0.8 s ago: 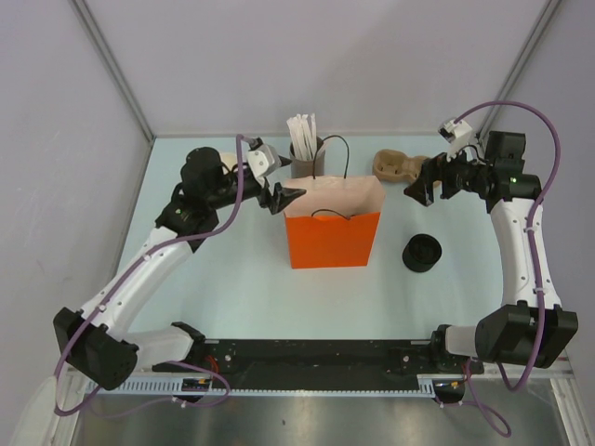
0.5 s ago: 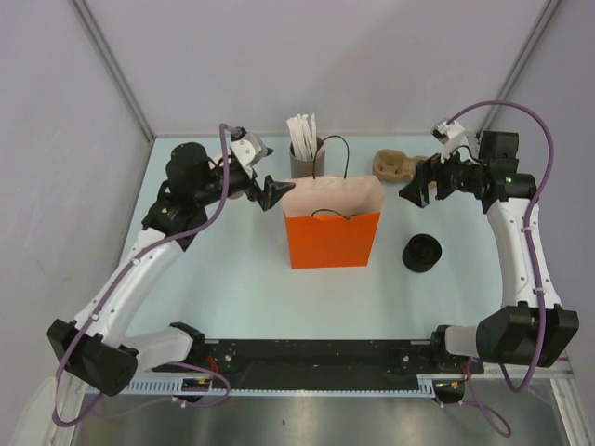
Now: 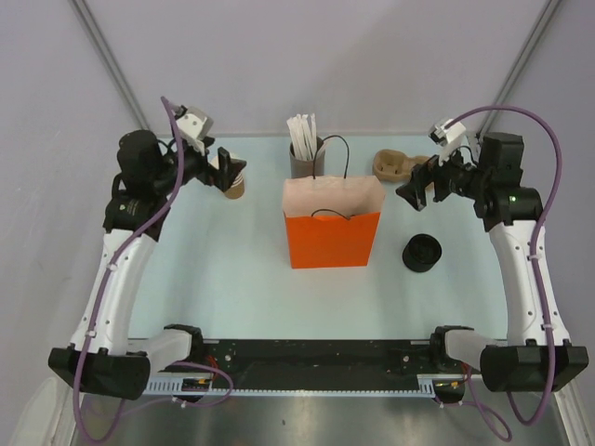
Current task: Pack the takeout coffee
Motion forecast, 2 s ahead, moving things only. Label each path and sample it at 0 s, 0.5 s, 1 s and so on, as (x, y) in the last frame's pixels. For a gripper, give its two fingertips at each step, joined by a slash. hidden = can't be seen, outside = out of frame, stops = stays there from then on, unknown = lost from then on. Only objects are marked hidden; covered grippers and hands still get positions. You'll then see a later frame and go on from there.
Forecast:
robot's left gripper: (215, 140)/(244, 161) (181, 151)/(212, 164) (165, 157)/(198, 167) (151, 160)/(188, 168) (113, 126)/(160, 135)
robot's right gripper: (397, 190)/(422, 169) (394, 181)/(423, 158) (408, 151)/(447, 136) (425, 137)/(468, 130) (426, 129)/(472, 120)

